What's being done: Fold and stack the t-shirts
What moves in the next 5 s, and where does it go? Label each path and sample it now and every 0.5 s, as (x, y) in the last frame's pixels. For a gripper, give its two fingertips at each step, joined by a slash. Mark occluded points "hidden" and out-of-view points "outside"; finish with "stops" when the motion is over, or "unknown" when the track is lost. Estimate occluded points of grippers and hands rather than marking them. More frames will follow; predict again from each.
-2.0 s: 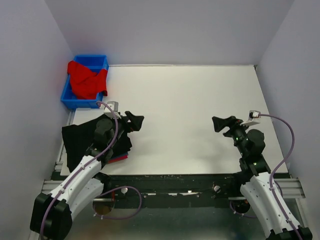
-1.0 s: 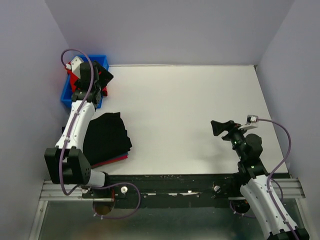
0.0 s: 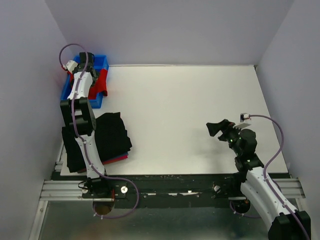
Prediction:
red t-shirt: (87, 82) (94, 84) (102, 75) (136, 87) (176, 104) (186, 111) (187, 115) stops
blue plastic bin: (86, 82) (90, 84) (97, 88) (96, 88) (94, 87) (93, 86) (91, 86) stops
robot's left gripper: (86, 92)/(93, 79) (89, 94)/(89, 94) (80, 61)/(80, 61) (137, 43)/(137, 43) (145, 43)/(163, 37) (133, 86)/(149, 82) (118, 90)/(131, 84) (136, 83)/(150, 77) (153, 96)/(167, 94) stops
robot's right gripper: (208, 123)/(220, 126) (209, 122)/(221, 125) (208, 123)/(220, 125) (209, 122)/(221, 125) (209, 123)/(221, 125) (206, 123)/(218, 126) (206, 122)/(218, 125) (211, 119)/(222, 124) (220, 128)/(226, 132) (221, 128)/(224, 130) (225, 123)/(225, 123)

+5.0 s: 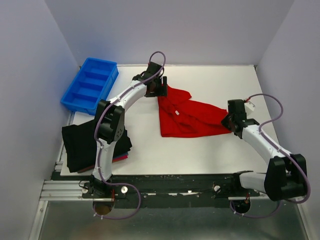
red t-shirt: (189, 115) (189, 115) (189, 115) (193, 108) (189, 81) (183, 110) (180, 100) (174, 93) (180, 101) (181, 106) (181, 106)
robot's left gripper: (154, 96)/(166, 95) (157, 98)/(167, 97) (158, 103)/(158, 103) (143, 69)/(143, 69) (118, 60)/(118, 60) (110, 76)/(110, 76) (117, 50)/(117, 50) (100, 58)/(100, 58) (149, 58)/(149, 58) (145, 58)/(159, 52) (132, 95)/(149, 91)
robot's right gripper: (225, 123)/(225, 123) (228, 118)/(228, 118) (229, 113)/(229, 113) (245, 83)/(245, 83) (264, 62)/(264, 62) (275, 82)/(275, 82) (262, 61)/(262, 61) outside (259, 66)/(259, 66) (245, 59)/(256, 69) (232, 114)/(239, 121)

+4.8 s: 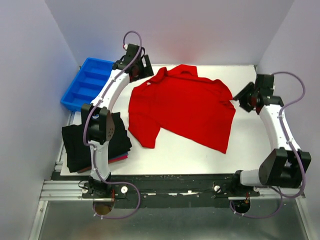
red t-shirt: (181, 106) (181, 106) (181, 106) (181, 106) (188, 105) (189, 105) stops
robot's left gripper: (136, 80)/(151, 74) (124, 108)/(141, 102) (122, 109)/(139, 104) (122, 112)/(138, 106) (130, 118)/(146, 113) (141, 127)/(154, 125) (142, 135)/(151, 134) (150, 136)/(150, 136) (164, 111)/(176, 110) (148, 125)/(161, 125) (159, 132)/(168, 132)
robot's right gripper: (234, 98)/(241, 105) (228, 132)/(234, 139) (224, 142)/(229, 148) (225, 146)/(225, 146) (245, 125)/(245, 125) (243, 128)/(243, 128) (242, 126)/(242, 126) stops

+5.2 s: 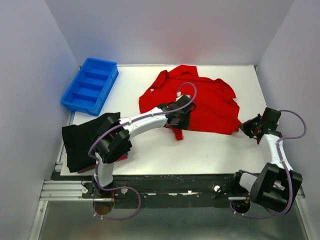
robot's left gripper: (178, 127)/(187, 127) (180, 117)/(191, 118) (169, 135)/(179, 137) (177, 133)/(188, 136) (181, 136)/(181, 136) (170, 126)/(170, 126) (148, 118)/(148, 118) (136, 122)/(136, 122) (130, 116)/(130, 116) (135, 115)/(135, 115) (139, 115)/(139, 115)
robot's right gripper: (240, 126)/(240, 126) (239, 125)/(239, 125) (239, 125)/(239, 125) (239, 125)/(239, 125) (239, 125)/(239, 125) (241, 122)/(241, 122) (245, 119)/(245, 119) (237, 138)/(239, 142) (235, 142)/(238, 146) (229, 149)/(232, 152) (232, 151)/(236, 155)

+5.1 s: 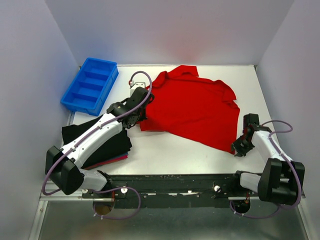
red t-shirt: (191, 106) (191, 106) (191, 104) (191, 101) (192, 100) stops
robot's left gripper: (140, 115)/(140, 115) (141, 114)/(141, 114) (146, 97)/(146, 97) (148, 87)/(148, 87) (153, 78)/(153, 78) (154, 72)/(154, 72) (153, 72)/(153, 72) (148, 71)/(159, 72) (138, 80)/(151, 79) (134, 87)/(146, 85) (134, 105)/(143, 102)
robot's right gripper: (233, 151)/(236, 155) (235, 150)/(235, 150) (237, 135)/(237, 135) (241, 125)/(241, 125) (242, 118)/(242, 118) (242, 115)/(242, 115) (242, 114)/(242, 114) (241, 112)/(244, 116) (235, 128)/(238, 132) (236, 128)/(236, 130) (242, 126)/(242, 126)

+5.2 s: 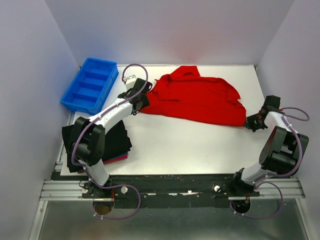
robot's left gripper: (135, 107)/(144, 103) (138, 112)/(146, 107) (139, 113)/(146, 108) (137, 114)/(142, 110) (138, 107)/(138, 107) (137, 100)/(139, 99) (136, 113)/(142, 108) (137, 109)/(139, 107) (137, 105)/(137, 105) (136, 73)/(136, 73) (126, 67)/(126, 67)
robot's right gripper: (244, 126)/(244, 126) (244, 125)/(244, 125) (244, 125)/(244, 125) (243, 125)/(243, 125) (243, 125)/(243, 125) (245, 120)/(245, 120) (244, 120)/(244, 120) (244, 121)/(244, 121) (243, 121)/(243, 121) (257, 98)/(257, 98) (263, 90)/(263, 90)

